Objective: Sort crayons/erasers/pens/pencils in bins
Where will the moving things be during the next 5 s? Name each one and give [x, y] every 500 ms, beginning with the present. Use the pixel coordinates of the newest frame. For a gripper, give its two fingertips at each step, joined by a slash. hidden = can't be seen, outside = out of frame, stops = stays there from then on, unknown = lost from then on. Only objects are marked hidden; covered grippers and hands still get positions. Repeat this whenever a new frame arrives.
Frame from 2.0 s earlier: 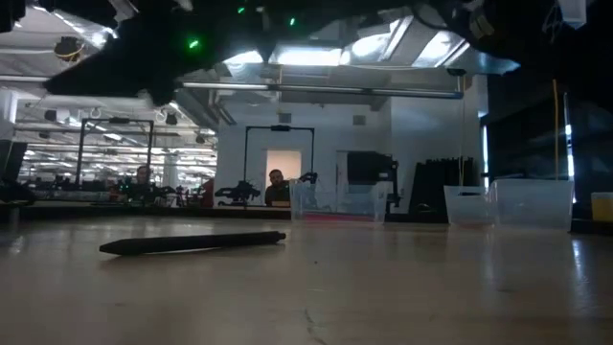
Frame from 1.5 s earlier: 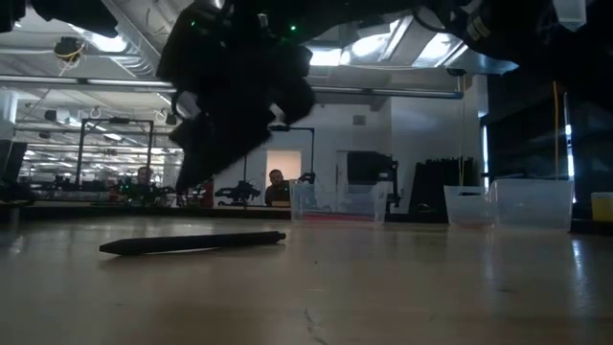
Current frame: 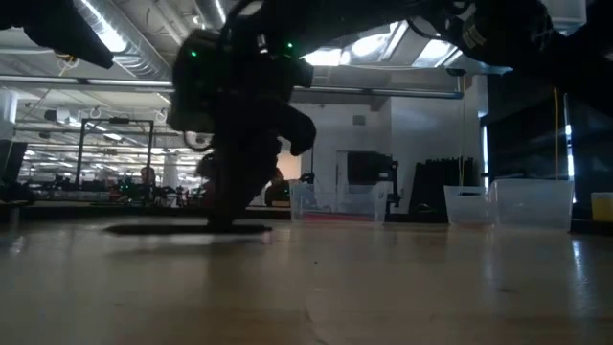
black pen: [188, 229] [176, 180] [165, 130] [153, 80] [148, 75] [144, 66] hidden hidden hidden hidden hidden
robot's left gripper: [113, 65]/[113, 59] [116, 67]/[117, 61] [117, 121]/[116, 118] [140, 93]/[138, 91] [159, 74]/[158, 68] [167, 72]/[166, 69] [96, 43]/[95, 40] outside outside [104, 57]/[90, 39] [191, 48]/[188, 43]
robot's right gripper: [216, 230]/[213, 231] [227, 115]/[225, 118] [150, 112]/[150, 115] [152, 92]/[154, 95] [147, 86]/[150, 89] [148, 79]/[150, 82] [150, 80]/[157, 88] [149, 80]/[158, 90] [158, 86]/[167, 96] [274, 7]/[276, 14] outside

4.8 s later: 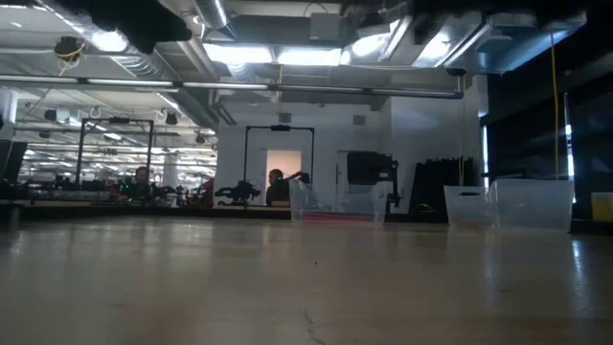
robot's left gripper: [191, 34]/[185, 26] [175, 45]/[173, 42] [155, 49]/[154, 48] [158, 54]/[158, 54] [158, 72]/[158, 72] [162, 79]/[162, 79] [162, 86]/[162, 86] stops
robot's right gripper: outside [452, 7]/[452, 7] [479, 31]/[479, 31] [506, 31]/[506, 31] [511, 53]/[510, 54] [507, 67]/[506, 67] [491, 75]/[489, 76] stops

